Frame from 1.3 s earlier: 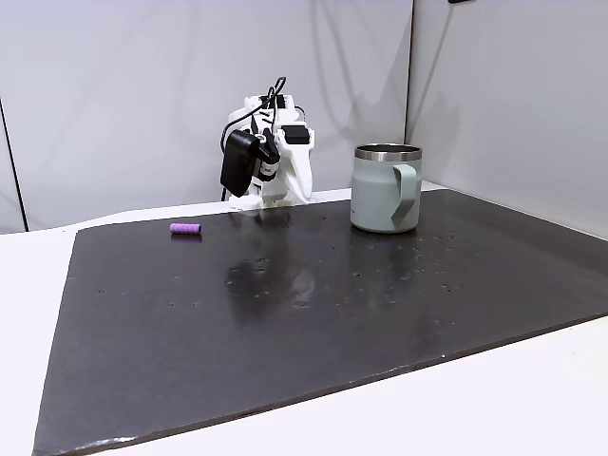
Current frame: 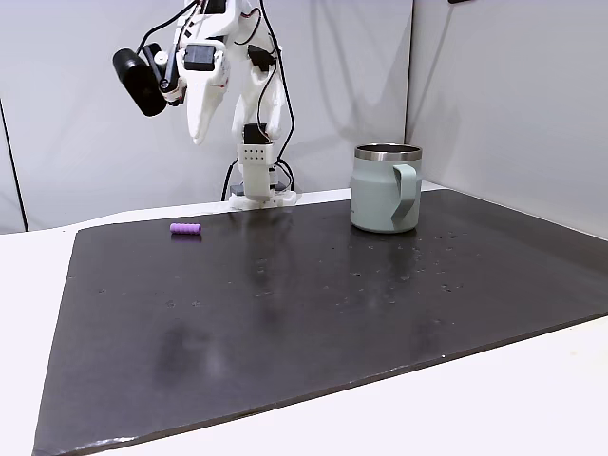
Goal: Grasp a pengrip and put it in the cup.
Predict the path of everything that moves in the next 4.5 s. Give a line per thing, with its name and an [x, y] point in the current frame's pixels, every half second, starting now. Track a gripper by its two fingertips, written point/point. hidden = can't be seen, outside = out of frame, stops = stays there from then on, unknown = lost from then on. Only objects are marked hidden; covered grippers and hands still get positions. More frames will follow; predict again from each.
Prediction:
purple pen grip: [185, 228] [185, 228] [185, 228] [185, 228] [185, 227] [186, 225] [200, 204] [253, 153] [331, 121] [371, 123]
white robot gripper: [196, 141]/[198, 143] [184, 181]/[192, 182] [196, 202]/[200, 198] [189, 213]/[192, 207] [183, 222]/[185, 216] [185, 225]/[186, 219] [201, 207]/[201, 202] [256, 155]/[254, 152] [335, 122]/[328, 120] [375, 123]/[366, 122]

